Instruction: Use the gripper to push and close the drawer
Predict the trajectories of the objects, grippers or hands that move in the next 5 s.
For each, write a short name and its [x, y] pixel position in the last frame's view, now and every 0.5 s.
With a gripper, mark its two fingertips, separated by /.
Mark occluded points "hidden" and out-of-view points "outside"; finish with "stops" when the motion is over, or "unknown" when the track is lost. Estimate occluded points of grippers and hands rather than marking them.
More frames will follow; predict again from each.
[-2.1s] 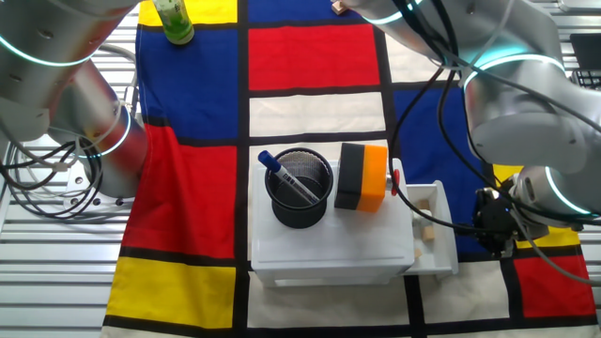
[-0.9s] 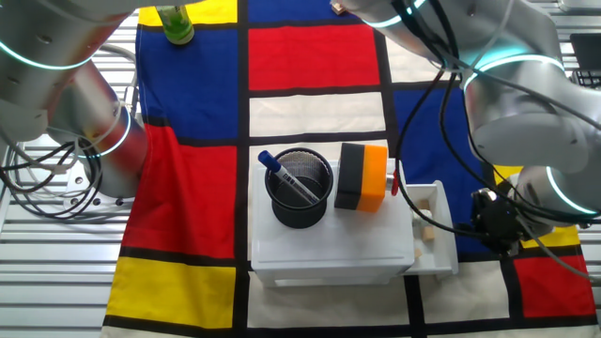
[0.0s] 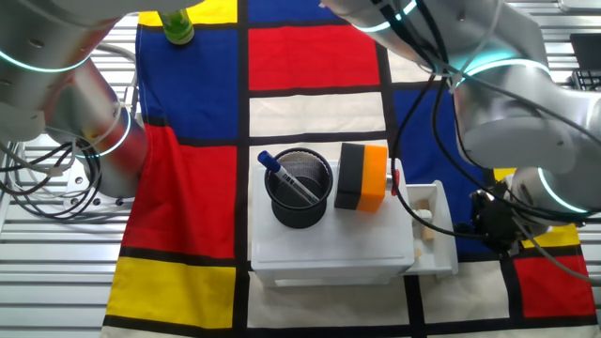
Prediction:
gripper: [475, 233]/[475, 233] [473, 232]/[473, 232] [473, 232]/[473, 232] [474, 232]/[474, 232] [474, 231]/[474, 231] [474, 230]/[474, 230] [473, 230]/[473, 230] [469, 231]/[469, 231] [468, 230]/[468, 230] [463, 231]/[463, 231] [462, 231]/[462, 231]

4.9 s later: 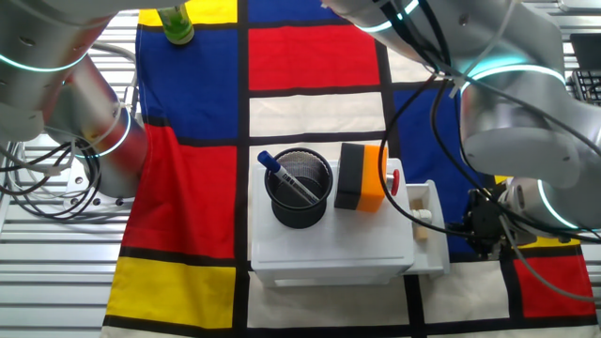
white plastic drawer: [376, 228] [371, 228] [366, 228] [361, 229] [355, 229] [351, 229] [347, 229] [343, 229] [342, 229] [341, 229] [337, 229]
gripper: [463, 231]/[463, 231] [458, 230]/[458, 230] [453, 229]/[453, 229] [449, 230]/[449, 230] [446, 230]/[446, 230] [440, 231]/[440, 231] [437, 229]/[437, 229] [433, 228]/[433, 228] [431, 228]/[431, 228] stops

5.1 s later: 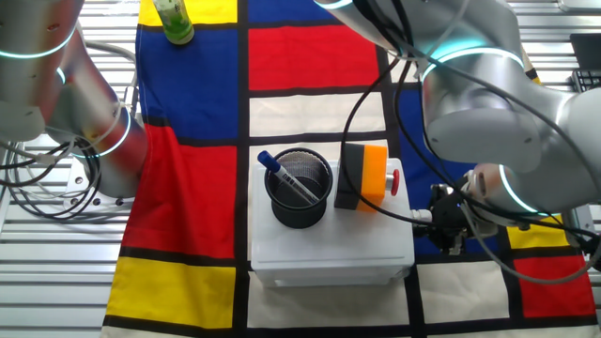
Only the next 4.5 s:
gripper: [425, 229]/[425, 229] [424, 229]/[424, 229] [423, 230]/[423, 230] [423, 231]/[423, 231] [422, 230]/[422, 230] [422, 230]/[422, 230] [419, 230]/[419, 230] [420, 229]/[420, 229] [434, 226]/[434, 226] [459, 219]/[459, 219]

